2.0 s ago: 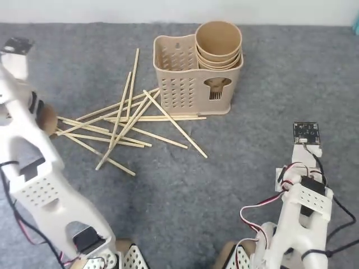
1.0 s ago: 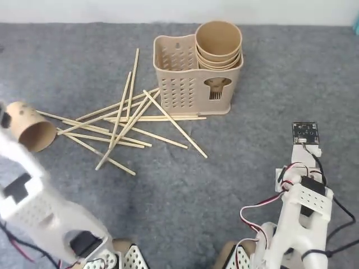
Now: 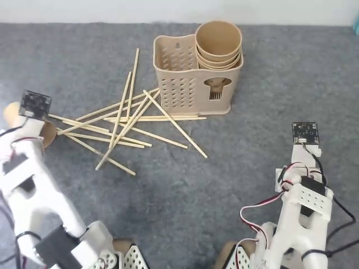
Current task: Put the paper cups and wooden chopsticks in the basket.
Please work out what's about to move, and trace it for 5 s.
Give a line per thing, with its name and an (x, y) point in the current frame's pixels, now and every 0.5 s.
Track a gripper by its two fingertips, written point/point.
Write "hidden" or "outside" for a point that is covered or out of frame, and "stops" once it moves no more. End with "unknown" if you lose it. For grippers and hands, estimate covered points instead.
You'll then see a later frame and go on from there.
brown paper cup: (29, 126) (42, 121) (55, 116) (70, 102) (101, 66) (150, 18) (209, 6) (216, 21) (218, 38) (218, 41) (218, 41)
left gripper: (27, 140)/(40, 134) (35, 131)/(46, 127) (42, 122)/(51, 120) (54, 102)/(60, 101) (82, 60)/(88, 59) (128, 10)/(134, 9) (183, 2)/(188, 1) (196, 16)/(201, 15) (190, 32)/(208, 31) (128, 23)/(150, 19) (73, 82)/(99, 78)

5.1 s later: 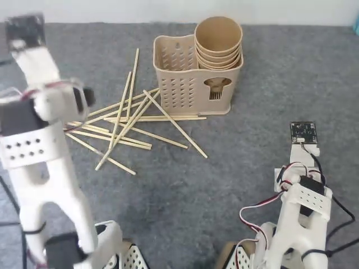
wooden chopstick: (133, 83) (133, 83) (133, 83) (133, 83) (133, 83) (130, 84) (125, 85) (123, 88) (127, 90) stops
wooden chopstick: (120, 110) (120, 110) (120, 110) (120, 110) (120, 110) (118, 110) (114, 110) hidden (112, 114) stops
left gripper: (63, 98)/(90, 94) (83, 123)/(105, 119) (90, 140)/(109, 136) (87, 139)/(106, 134) (100, 118)/(119, 116) (111, 106)/(126, 106) (112, 105)/(123, 106) (109, 105)/(119, 106) (107, 112)/(116, 114) (111, 109)/(120, 111) (118, 97)/(130, 99)

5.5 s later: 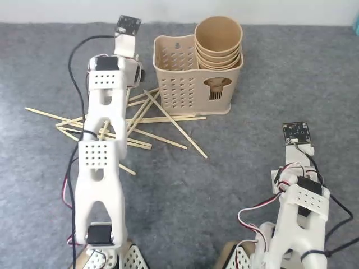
wooden chopstick: (130, 91) (130, 91) (127, 87) (134, 69) (140, 51) (152, 36) (147, 50) (133, 54) (148, 50) (158, 37) (169, 37)
left gripper: (125, 85)/(140, 87) (127, 87)/(140, 90) (126, 84)/(131, 85) (132, 61)/(137, 62) (137, 38)/(143, 38) (151, 17)/(157, 17) (147, 20)/(153, 20) (129, 25)/(136, 24) (145, 23)/(151, 22) (154, 4)/(160, 4) (167, 0)/(172, 0)

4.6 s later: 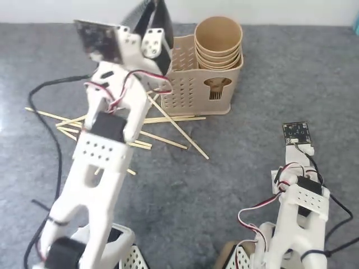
wooden chopstick: (160, 34) (172, 38) hidden (176, 85) stops
wooden chopstick: (176, 126) (176, 126) (176, 126) (176, 126) (176, 126) (176, 126) (176, 126) (176, 126) (167, 125) (161, 106) (176, 74)
left gripper: (155, 0)/(161, 0) (170, 0)/(175, 0) (161, 2)/(185, 2) (78, 43)/(110, 35) (40, 126)/(66, 113) (23, 152)/(42, 138) (10, 164)/(24, 149) (3, 171)/(13, 156) stops
right gripper: (284, 183)/(291, 183) (284, 183)/(291, 183) (284, 183)/(291, 183) (283, 183)/(290, 183) (255, 164)/(263, 159) (227, 154)/(235, 147) (199, 147)/(208, 139) (182, 142)/(190, 135) (180, 139)/(184, 135) (178, 118)/(182, 115) (185, 68)/(191, 67)

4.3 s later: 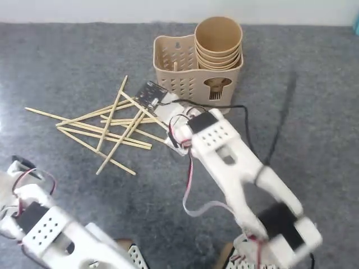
wooden chopstick: (155, 119) (170, 87) (185, 54) (189, 34) (179, 39) hidden (181, 77) stops
wooden chopstick: (112, 114) (112, 114) (112, 114) (112, 114) (112, 114) (112, 114) (112, 114) (112, 114) (112, 114) (109, 113) (99, 86)
left gripper: (3, 171)/(13, 156) (3, 170)/(14, 156) (3, 170)/(15, 155) (3, 169)/(15, 155) (4, 169)/(16, 155) (12, 164)/(27, 152) (52, 150)/(72, 141) (78, 116)/(97, 111) (98, 112)/(114, 112) (106, 111)/(114, 112) (97, 85)/(103, 86)
right gripper: (174, 138)/(178, 134) (182, 88)/(187, 86) (190, 38)/(196, 38) (189, 10)/(196, 11) (173, 15)/(183, 14) (178, 11)/(192, 8) (231, 62)/(246, 61) (259, 140)/(273, 142) (269, 168)/(281, 171) (268, 178)/(279, 181) (268, 180)/(279, 183)

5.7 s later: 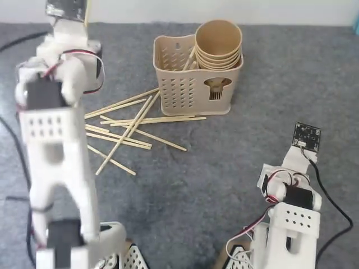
wooden chopstick: (83, 38) (117, 35) (151, 31) (173, 45) (187, 65) (185, 78) stops
left gripper: (80, 40)/(86, 40) (114, 22)/(119, 22) (148, 4)/(153, 4) (155, 1)/(170, 2) (126, 11)/(157, 10) (32, 85)/(54, 76) (0, 160)/(0, 147) outside outside outside outside
right gripper: (268, 180)/(279, 183) (267, 180)/(279, 184) (267, 181)/(278, 184) (267, 181)/(278, 184) (264, 180)/(275, 183) (234, 169)/(246, 167) (186, 147)/(199, 144) (146, 124)/(158, 124) (130, 115)/(141, 117) (129, 116)/(140, 118) (129, 116)/(139, 119)

